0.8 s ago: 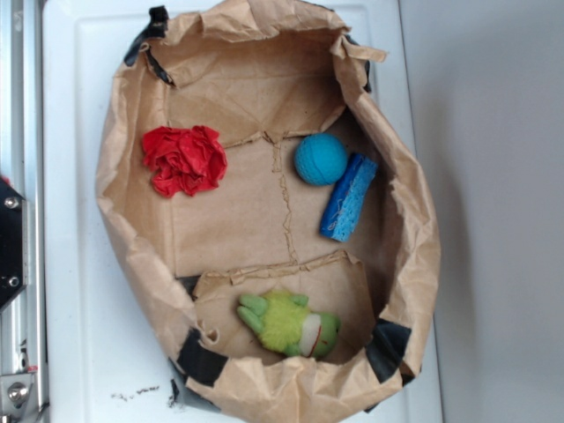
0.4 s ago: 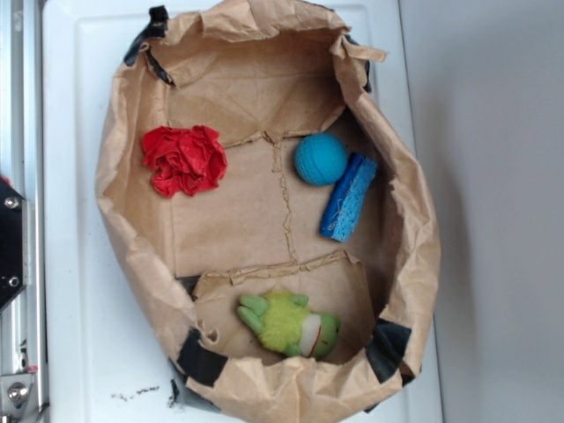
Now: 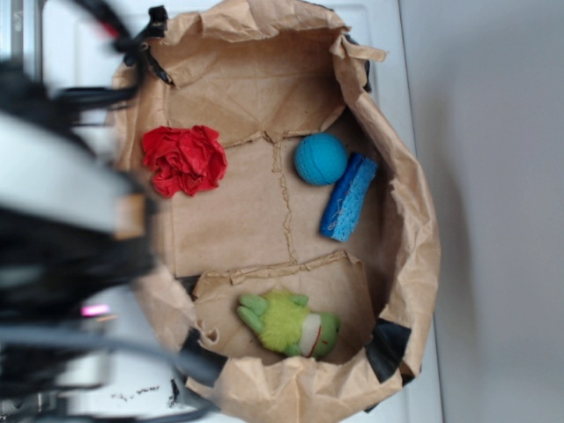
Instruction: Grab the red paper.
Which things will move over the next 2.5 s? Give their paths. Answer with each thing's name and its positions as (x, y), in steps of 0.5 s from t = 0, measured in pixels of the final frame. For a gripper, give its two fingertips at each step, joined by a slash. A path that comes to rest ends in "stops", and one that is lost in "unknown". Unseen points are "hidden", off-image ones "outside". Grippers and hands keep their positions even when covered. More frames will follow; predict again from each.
black robot gripper: (44, 181)/(31, 282) (151, 156)/(133, 252) (224, 126)/(204, 213) (243, 89)/(231, 162) (213, 102)/(206, 168) (189, 124)/(185, 184)

